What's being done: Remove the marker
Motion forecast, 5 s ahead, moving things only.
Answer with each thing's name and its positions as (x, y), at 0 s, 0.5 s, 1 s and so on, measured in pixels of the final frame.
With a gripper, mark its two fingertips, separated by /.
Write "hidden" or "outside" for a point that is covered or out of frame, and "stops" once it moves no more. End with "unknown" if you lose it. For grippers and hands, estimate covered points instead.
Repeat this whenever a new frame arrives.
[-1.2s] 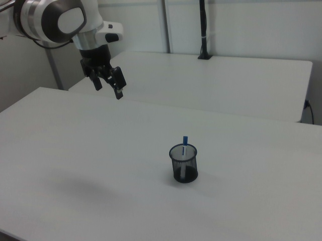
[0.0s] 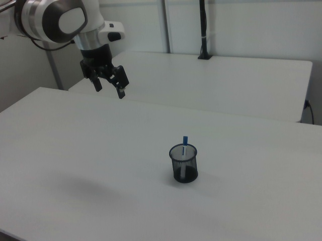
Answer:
blue and white marker: (184, 157) (184, 157) (184, 157) (184, 157) (184, 157) (185, 157) (186, 158) (176, 145) (165, 132) (146, 138) (123, 149)
gripper: (122, 97)/(101, 91) (140, 100)/(115, 98) (163, 111)/(139, 108) (186, 126)/(165, 123) (193, 135)/(181, 133) (197, 140)/(183, 138) (192, 141)/(188, 140) (193, 138)/(189, 137) (181, 115)/(177, 115) (130, 105)/(126, 104) (110, 136)/(107, 135)

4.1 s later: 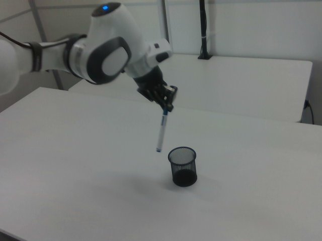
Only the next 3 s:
blue and white marker: (163, 129) (140, 141) (118, 152) (97, 163) (99, 166) stops
gripper: (172, 110)/(168, 109) (122, 112)/(118, 111) (108, 141)/(104, 140) (111, 149)/(106, 148) (116, 145)/(101, 139) (113, 119)/(98, 114) (110, 103)/(93, 97)

